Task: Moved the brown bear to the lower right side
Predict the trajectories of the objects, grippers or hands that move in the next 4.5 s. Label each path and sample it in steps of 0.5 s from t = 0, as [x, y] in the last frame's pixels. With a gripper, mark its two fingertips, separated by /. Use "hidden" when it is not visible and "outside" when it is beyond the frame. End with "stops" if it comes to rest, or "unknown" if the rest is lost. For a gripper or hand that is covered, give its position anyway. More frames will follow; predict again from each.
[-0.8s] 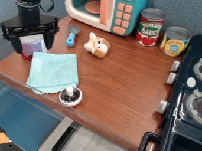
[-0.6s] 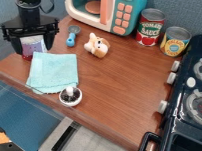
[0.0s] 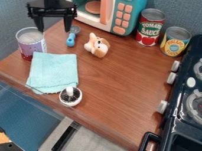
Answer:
brown and white plush toy: [98, 46] [98, 46] [98, 46] [99, 46] [99, 46] [101, 53] [102, 55] [109, 70] [115, 93] [115, 112]
black robot gripper: [41, 32]/[67, 32] [67, 31]/[90, 31] [80, 38]/[101, 39] [92, 44]/[109, 46] [94, 44]/[107, 46] [98, 47]/[105, 48] [102, 48]/[107, 49] [109, 63]/[114, 64] [115, 84]/[121, 86] [115, 104]/[121, 106]

